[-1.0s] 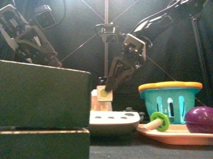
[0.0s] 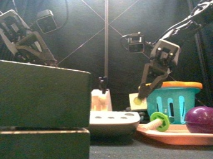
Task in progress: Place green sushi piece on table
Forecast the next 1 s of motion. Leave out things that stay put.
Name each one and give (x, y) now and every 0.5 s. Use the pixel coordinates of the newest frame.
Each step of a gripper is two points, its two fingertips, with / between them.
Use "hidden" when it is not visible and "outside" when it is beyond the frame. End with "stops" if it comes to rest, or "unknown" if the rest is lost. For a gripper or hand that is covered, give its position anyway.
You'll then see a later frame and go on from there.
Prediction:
green sushi piece: (138, 102) (133, 118) (133, 118)
right gripper: (140, 99)/(138, 100) (133, 114)/(132, 114) (134, 114)/(132, 114)

